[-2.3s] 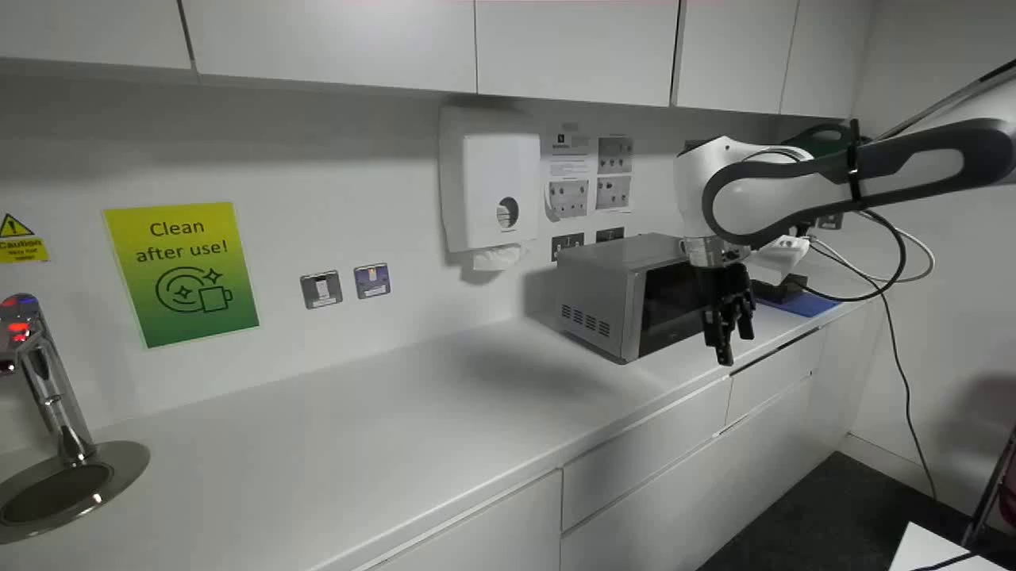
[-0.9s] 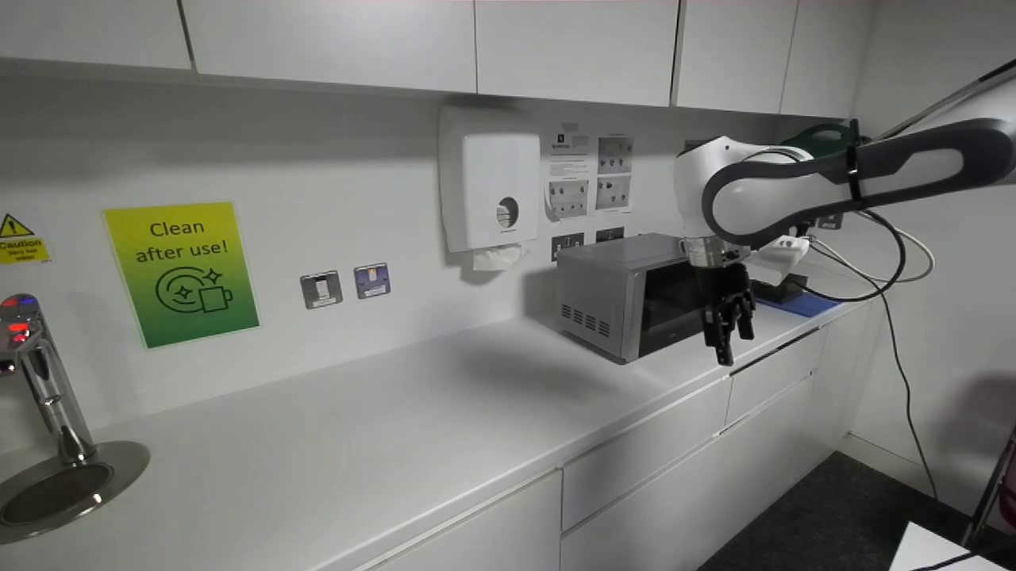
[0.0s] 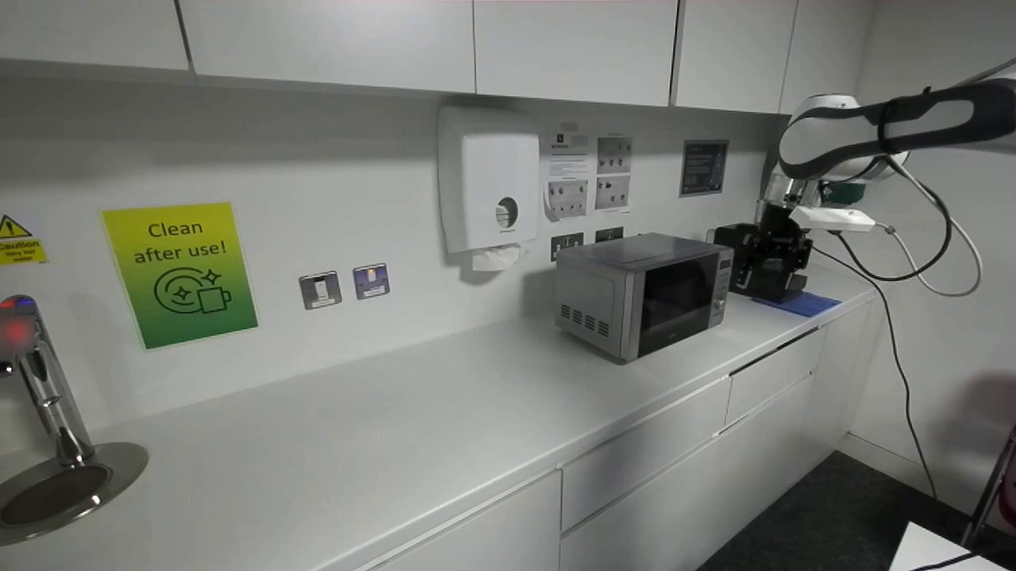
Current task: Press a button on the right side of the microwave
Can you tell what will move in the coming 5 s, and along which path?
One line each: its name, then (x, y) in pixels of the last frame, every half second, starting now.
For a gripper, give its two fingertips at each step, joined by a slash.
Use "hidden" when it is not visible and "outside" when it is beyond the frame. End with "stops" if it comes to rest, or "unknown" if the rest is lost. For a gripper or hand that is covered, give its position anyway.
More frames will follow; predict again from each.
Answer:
gripper: (780, 287)/(744, 286) (775, 268)/(739, 267) (775, 269)/(739, 267) (771, 269)/(738, 265) (772, 274)/(748, 257) (763, 284)/(743, 263) (763, 284)/(743, 263) (763, 284)/(742, 264) (766, 286)/(750, 264) (764, 276)/(753, 249) (756, 274)/(747, 244)

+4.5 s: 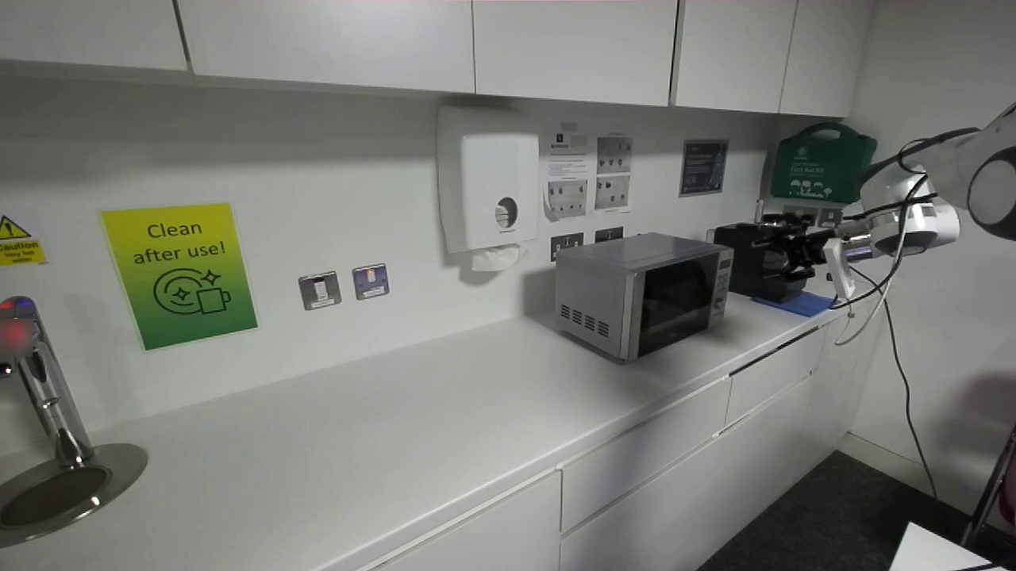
gripper: (764, 275)/(753, 248) (755, 275)/(747, 245) (758, 279)/(750, 249) (755, 284)/(748, 254) (752, 294)/(743, 264) (752, 294)/(743, 265) (747, 295)/(742, 266) (745, 293)/(746, 271) (740, 288)/(740, 284) (734, 294)/(734, 294) (732, 292)/(732, 292)

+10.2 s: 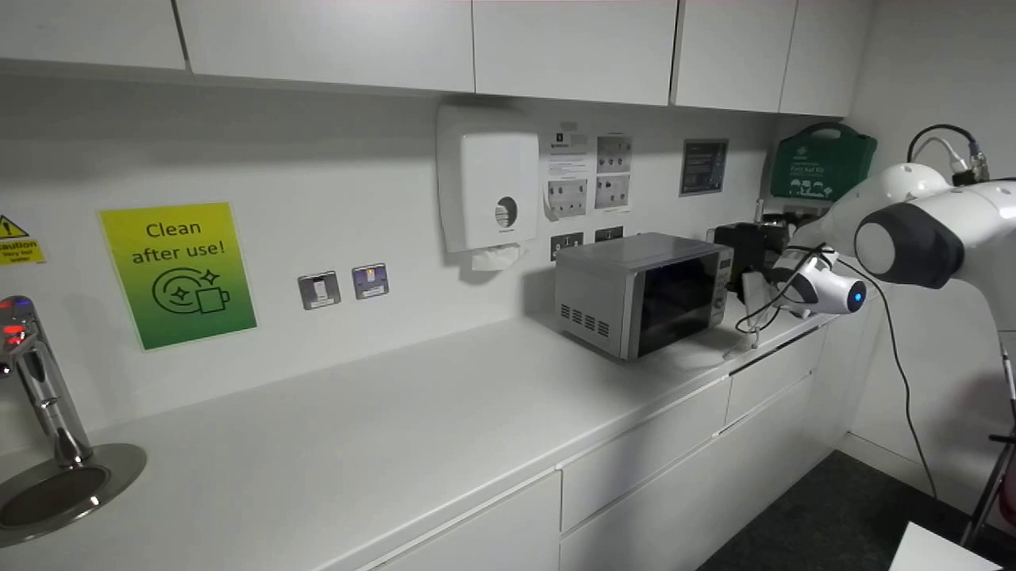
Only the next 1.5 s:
gripper: (727, 288)/(727, 288) (746, 316)/(746, 316) (778, 357)/(778, 357) (808, 358)/(806, 357)

